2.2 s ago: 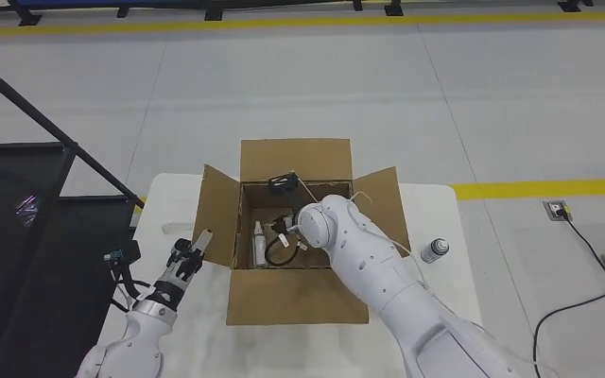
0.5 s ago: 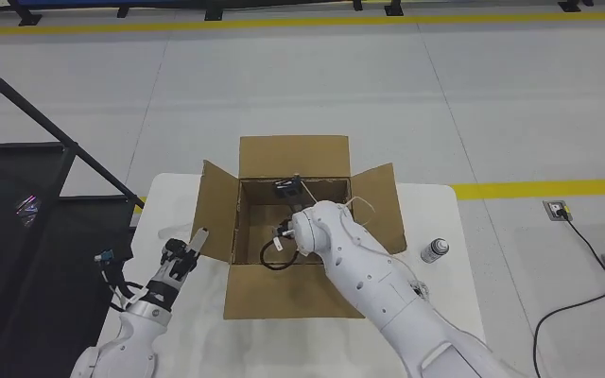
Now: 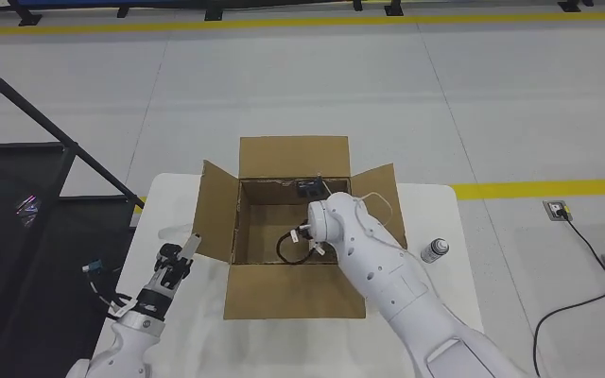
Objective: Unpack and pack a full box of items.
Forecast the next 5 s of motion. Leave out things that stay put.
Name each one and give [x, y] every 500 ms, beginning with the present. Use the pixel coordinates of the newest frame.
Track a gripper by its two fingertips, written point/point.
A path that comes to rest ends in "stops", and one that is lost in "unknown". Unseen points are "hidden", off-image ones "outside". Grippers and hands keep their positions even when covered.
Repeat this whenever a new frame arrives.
robot's left gripper: [174, 248]/[197, 236] [170, 250]/[190, 237] [194, 234]/[198, 232] [192, 234]/[193, 234] [179, 241]/[198, 230] [173, 246]/[197, 232] stops
robot's right gripper: [292, 233]/[341, 226] [281, 238]/[329, 226] [277, 237]/[324, 225] [273, 239]/[320, 226] [280, 239]/[327, 229] [283, 233]/[329, 224] [288, 227]/[335, 221] [292, 223]/[340, 221] [290, 229]/[337, 222] [290, 227]/[337, 220] [297, 228]/[344, 219]

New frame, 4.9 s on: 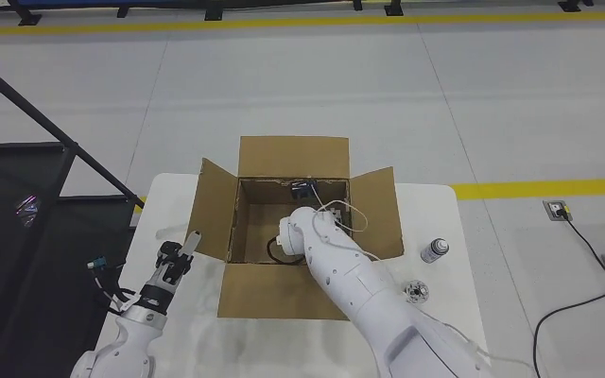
white spray bottle: hidden hidden hidden hidden hidden hidden [285, 219] [282, 213] [281, 214] [296, 242] [428, 286]
robot's left gripper: [174, 246]/[197, 233] [172, 247]/[195, 234] [173, 248]/[196, 235] [173, 248]/[196, 235] [172, 248]/[196, 235] [169, 247]/[192, 235] [171, 246]/[195, 238] [166, 251]/[189, 245] [165, 257]/[187, 253] [146, 262]/[165, 263] [147, 262]/[165, 263]
robot's right gripper: [296, 227]/[344, 219] [297, 232]/[344, 222] [297, 239]/[343, 228] [296, 241]/[338, 231] [309, 239]/[329, 235] [311, 235]/[321, 233] [285, 225]/[293, 221] [277, 218]/[287, 213] [275, 223]/[286, 218] [271, 238]/[282, 230] [423, 296]/[434, 289]

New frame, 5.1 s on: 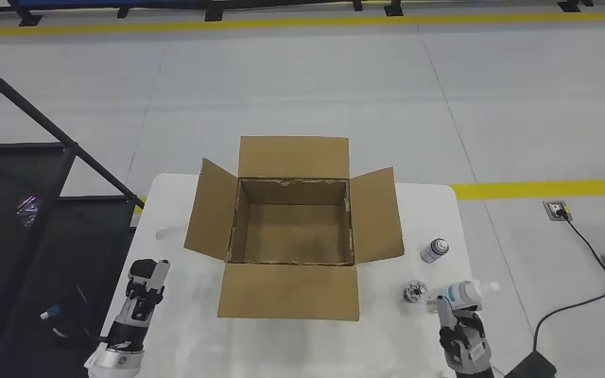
white spray bottle: [460, 295] [467, 289] [475, 284] [478, 280] [470, 281] [462, 283] [459, 283] [458, 283] [458, 283] [460, 287] [460, 293]
robot's right gripper: [443, 294]/[453, 288] [470, 276]/[478, 274] [470, 276]/[478, 274] [470, 276]/[478, 274] [470, 272]/[481, 272] [455, 280]/[467, 280] [449, 280]/[460, 280] [449, 280]/[461, 281] [444, 282]/[466, 284] [449, 286]/[464, 287] [448, 291]/[462, 292]

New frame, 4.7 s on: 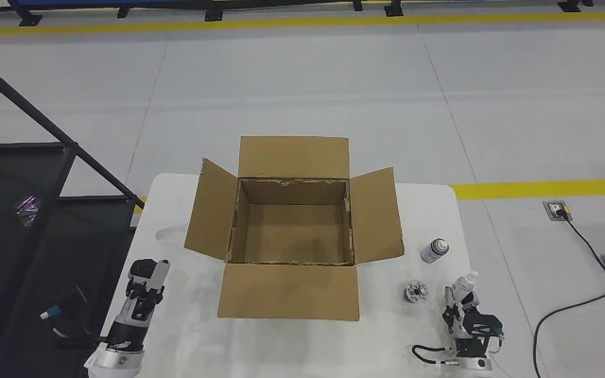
white spray bottle: [461, 288] [459, 296] [456, 303] stops
robot's left gripper: [147, 262]/[165, 263] [147, 262]/[165, 263] [147, 262]/[165, 263] [147, 262]/[165, 263] [147, 262]/[165, 263] [141, 253]/[170, 249] [151, 251]/[187, 243] [173, 238]/[201, 234] [185, 237]/[197, 236] [185, 241]/[185, 241] [175, 250]/[175, 250]
robot's right gripper: [449, 288]/[464, 289] [448, 292]/[463, 293] [433, 297]/[487, 299] [460, 307]/[525, 298] [463, 304]/[529, 287] [424, 271]/[478, 242] [400, 255]/[433, 228] [407, 251]/[419, 235] [406, 257]/[415, 241] [409, 262]/[417, 244] [413, 270]/[421, 250]

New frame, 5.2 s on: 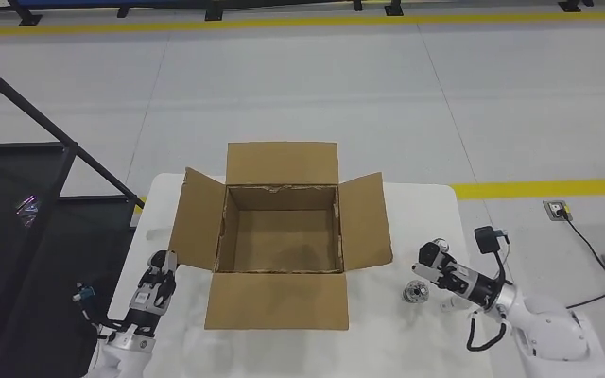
white spray bottle: [456, 303] [456, 303] [456, 303] [456, 303] [458, 303] [414, 276] [359, 242] [304, 208] hidden hidden hidden
robot's left gripper: [170, 250]/[171, 250] [142, 260]/[172, 256] [134, 265]/[166, 261] [130, 266]/[161, 261] stops
robot's right gripper: [414, 269]/[422, 249] [435, 277]/[457, 250] [433, 278]/[468, 251] [435, 317]/[481, 289] [441, 315]/[480, 294] [456, 295]/[467, 290] [437, 237]/[452, 229] [297, 208]/[308, 198] [260, 233]/[269, 222] [262, 240]/[272, 229] [243, 251]/[277, 211]

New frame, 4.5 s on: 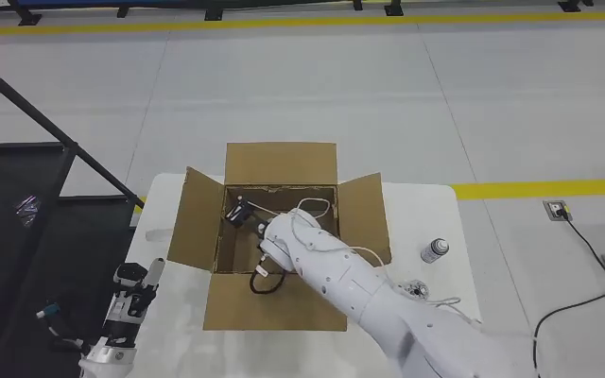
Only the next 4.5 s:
white spray bottle: hidden hidden hidden hidden hidden [270, 234] [270, 234] [270, 234] [270, 234] [258, 246]
metal cylindrical part: [415, 292] [415, 292] [415, 292] [415, 292] [415, 292] [415, 292] [417, 290] [421, 267] [360, 230] [276, 216]
robot's right gripper: [262, 240]/[272, 229] [243, 251]/[277, 211] [223, 241]/[256, 195] [287, 249]/[339, 198] [423, 294]/[478, 271] [401, 302]/[443, 286] [400, 299]/[432, 286] [409, 279]/[429, 270] [374, 226]/[375, 226] [312, 213]/[313, 212]

